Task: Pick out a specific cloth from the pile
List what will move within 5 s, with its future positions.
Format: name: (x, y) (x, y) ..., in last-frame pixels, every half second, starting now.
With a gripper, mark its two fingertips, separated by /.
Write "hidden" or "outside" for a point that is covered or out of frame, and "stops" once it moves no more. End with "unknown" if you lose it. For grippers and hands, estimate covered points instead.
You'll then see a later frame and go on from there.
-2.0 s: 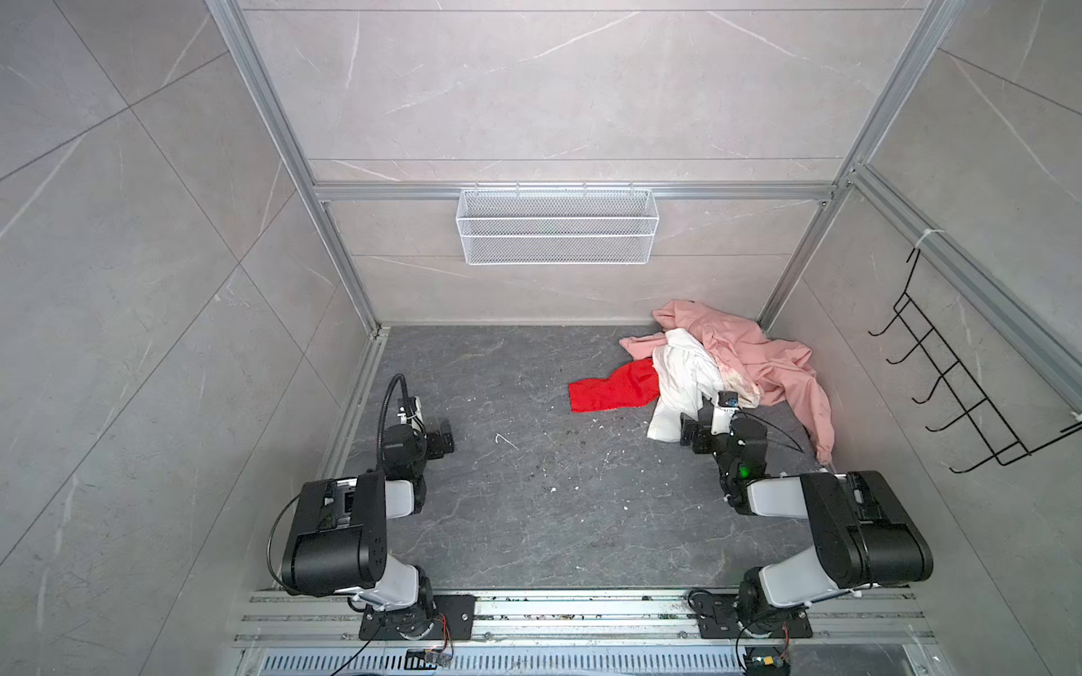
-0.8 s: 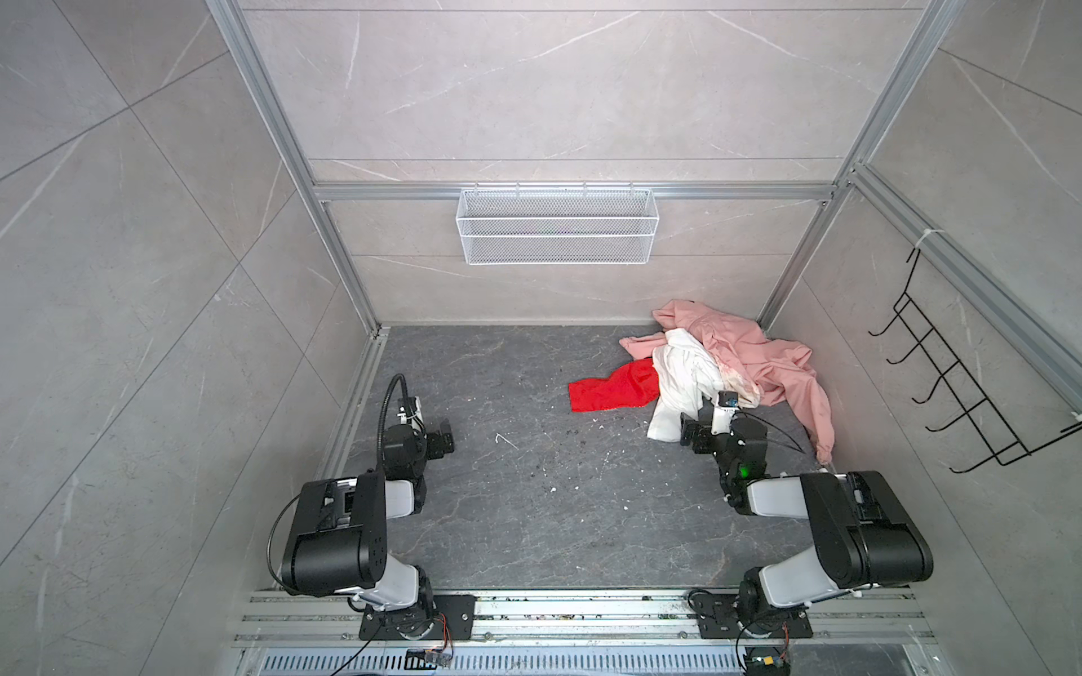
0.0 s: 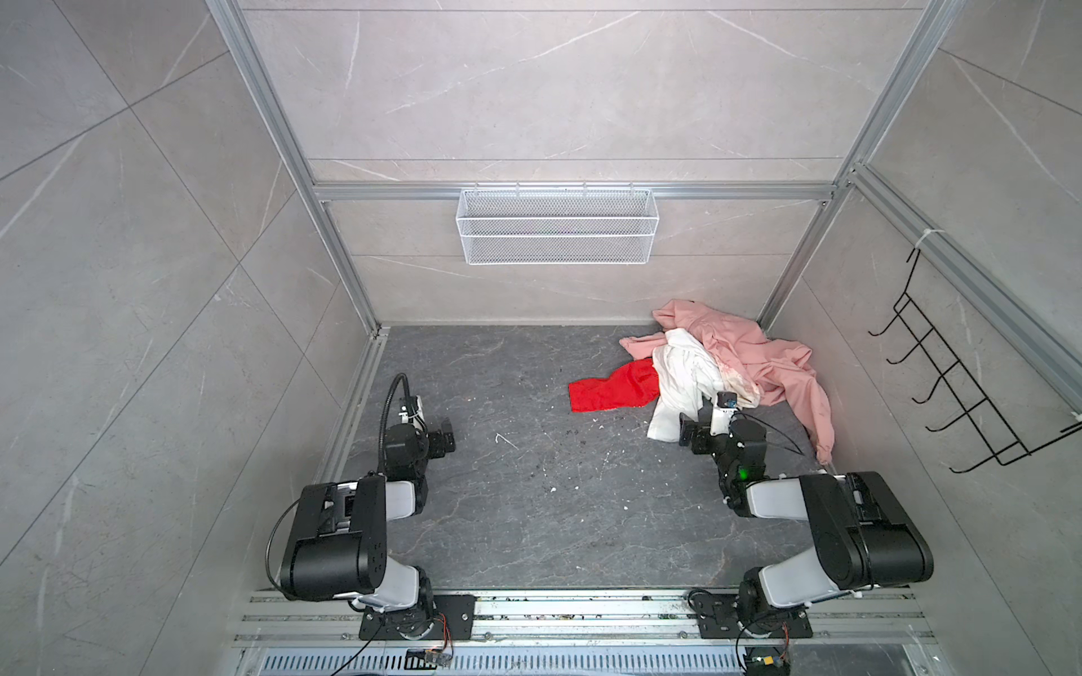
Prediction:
robot's left gripper: (408, 426)/(447, 421) (410, 407)/(444, 400) (484, 385)/(513, 380) (535, 395)/(558, 387) (558, 383)/(573, 378) (570, 383)/(584, 377) (581, 389)/(596, 383) (599, 386)/(617, 381) (619, 381)/(639, 375) (628, 376)/(647, 368) (636, 380)/(640, 378)
robot's right gripper: (682, 415)/(720, 414) (675, 398)/(715, 394) (657, 400)/(694, 398) (641, 402)/(676, 402) (632, 402)/(666, 402) (631, 401)/(664, 401) (631, 400)/(665, 400) (639, 400)/(673, 400) (648, 399)/(684, 400) stops

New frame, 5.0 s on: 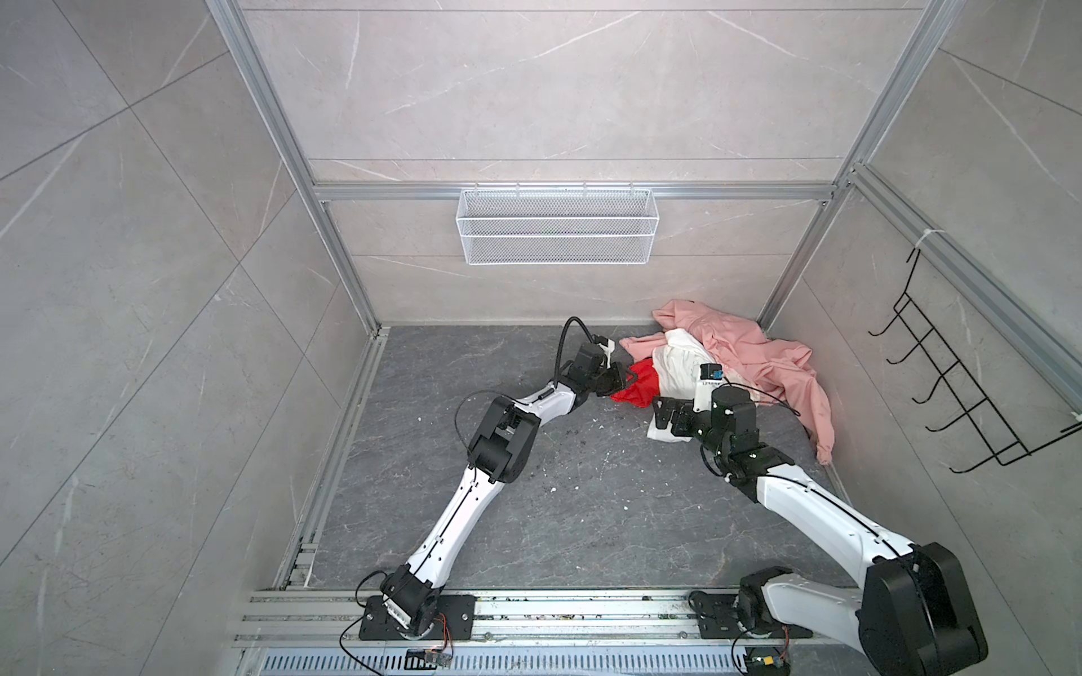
red cloth: (641, 384) (639, 383) (640, 376) (643, 363) (647, 356) (651, 351) (653, 346) (651, 346) (649, 343) stops
white cloth: (683, 382) (681, 384) (681, 383) (679, 380) (678, 376) (679, 374) (676, 390) (670, 411) stops
robot's left gripper: (636, 380)/(640, 378) (633, 381)/(635, 381) (637, 367)/(638, 366) (644, 347)/(646, 346) (649, 335)/(651, 334) (655, 323)/(657, 322) (667, 303)/(669, 303) (670, 282)/(672, 282) (671, 274)/(673, 273) (671, 265)/(673, 265) (670, 257)/(672, 257)
robot's right gripper: (654, 398)/(691, 400) (655, 399)/(693, 401) (658, 394)/(696, 397) (663, 390)/(702, 393) (668, 388)/(708, 392) (671, 383)/(712, 388) (674, 382)/(714, 387) (675, 382)/(715, 387) stops

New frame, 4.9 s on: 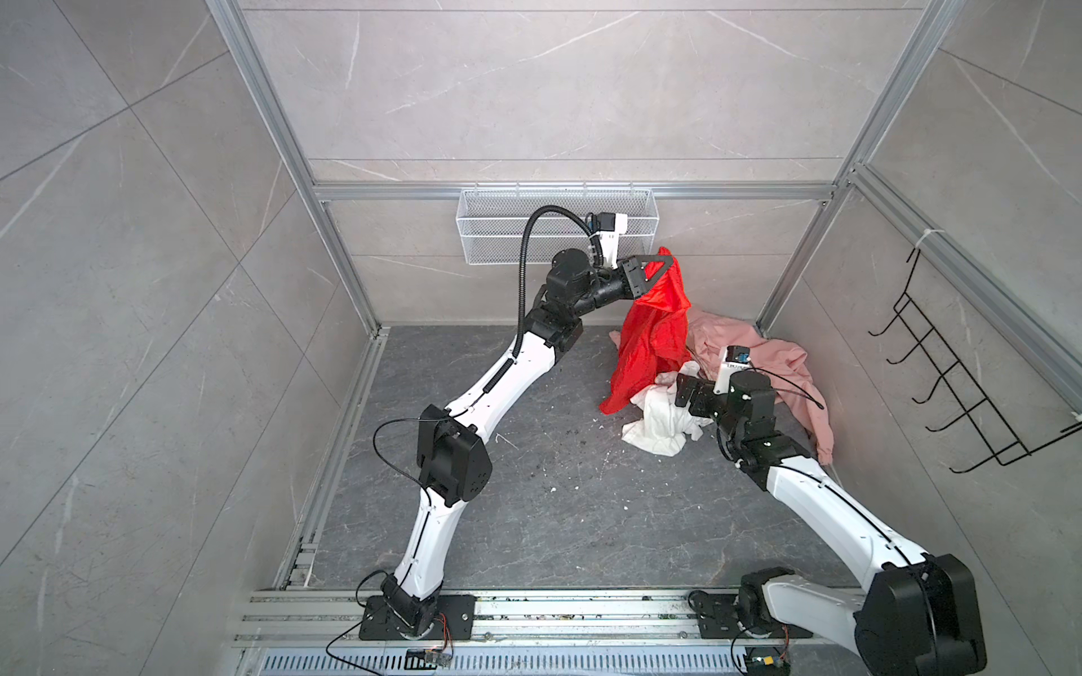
red cloth: (649, 336) (647, 330) (644, 328) (640, 323) (635, 319) (626, 312) (615, 303) (614, 300) (610, 297) (600, 303) (602, 301)
robot's left gripper: (671, 258)/(673, 258) (666, 247)/(667, 247) (660, 246)/(662, 246) (656, 239)/(658, 238) (649, 227)/(651, 227) (643, 209)/(645, 209) (638, 190)/(640, 190) (634, 188)/(636, 187) (627, 173)/(629, 173) (620, 168)/(622, 168) (617, 169)/(619, 169)
robot's right gripper: (679, 376)/(720, 381) (678, 375)/(718, 379) (675, 374)/(715, 377) (672, 374)/(711, 375) (670, 370)/(709, 371) (669, 366)/(707, 365) (666, 365)/(703, 363) (651, 363)/(684, 355) (632, 369)/(661, 354) (620, 382)/(649, 353) (651, 346)/(689, 310)

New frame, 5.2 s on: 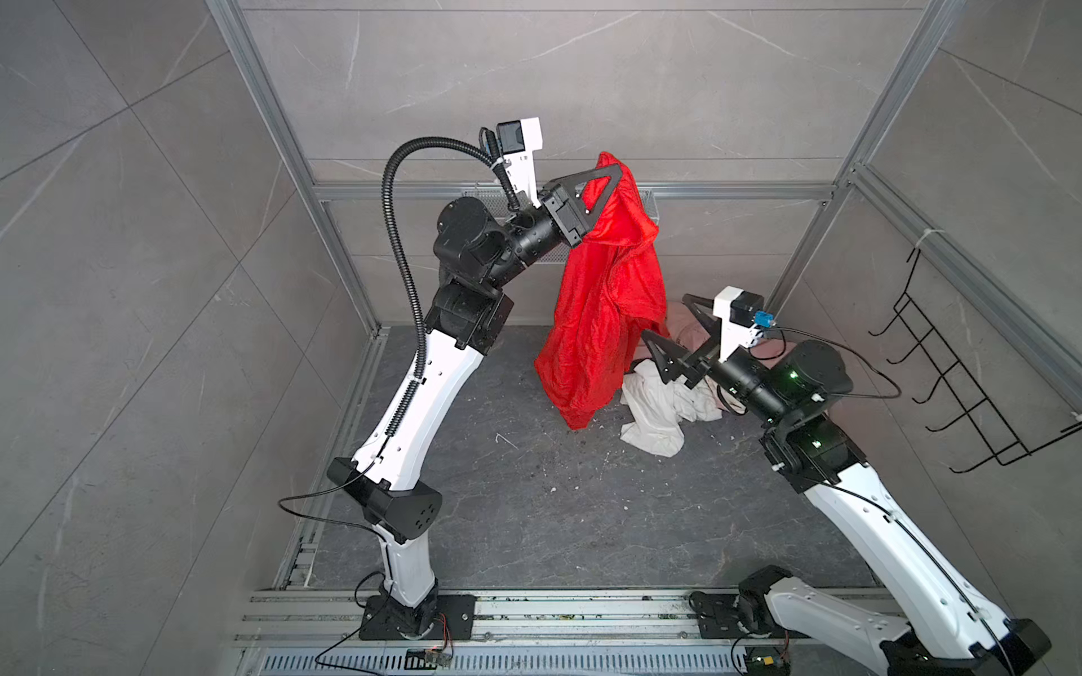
red cloth: (604, 299) (600, 305) (592, 303) (591, 301) (597, 301) (597, 302) (593, 328) (582, 369) (576, 400) (570, 429) (565, 447)
robot's left gripper: (617, 169)/(619, 169) (619, 175)/(620, 174) (619, 175)/(621, 174) (619, 174)/(621, 174) (620, 179)/(622, 178) (614, 174)/(615, 174) (597, 193)/(598, 193) (565, 243)/(566, 243) (544, 293)/(546, 294) (545, 340)/(547, 340) (536, 369)/(538, 369)
robot's right gripper: (644, 332)/(683, 298) (614, 330)/(647, 301) (593, 332)/(624, 303) (586, 332)/(602, 316) (591, 326)/(592, 324) (593, 325)/(594, 323) (593, 337)/(595, 336) (585, 366)/(586, 364) (574, 399)/(576, 396) (567, 418)/(569, 416) (567, 429)/(568, 427)

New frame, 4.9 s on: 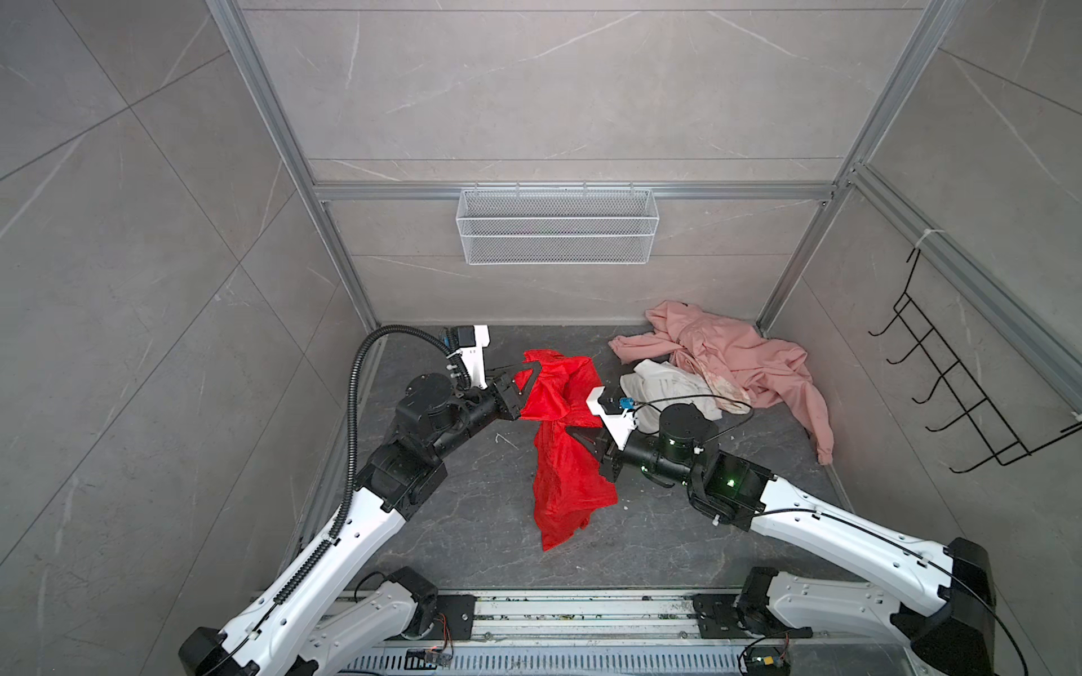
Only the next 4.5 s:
red cloth: (566, 446) (563, 454) (562, 471) (559, 484) (556, 495) stops
robot's left gripper: (538, 365)/(540, 365) (531, 381)/(533, 380) (529, 407)/(531, 406) (523, 438)/(525, 438) (510, 471)/(512, 470) (507, 488)/(509, 487) (498, 491)/(512, 487) (479, 476)/(505, 467) (426, 434)/(464, 429) (416, 432)/(452, 430)
robot's right gripper: (567, 427)/(568, 425) (566, 438)/(567, 436) (566, 454)/(567, 452) (567, 467)/(568, 465) (572, 484)/(574, 481) (577, 493)/(584, 484) (581, 492)/(601, 474) (601, 470)/(633, 446) (666, 422)/(709, 417) (701, 413)/(742, 419)

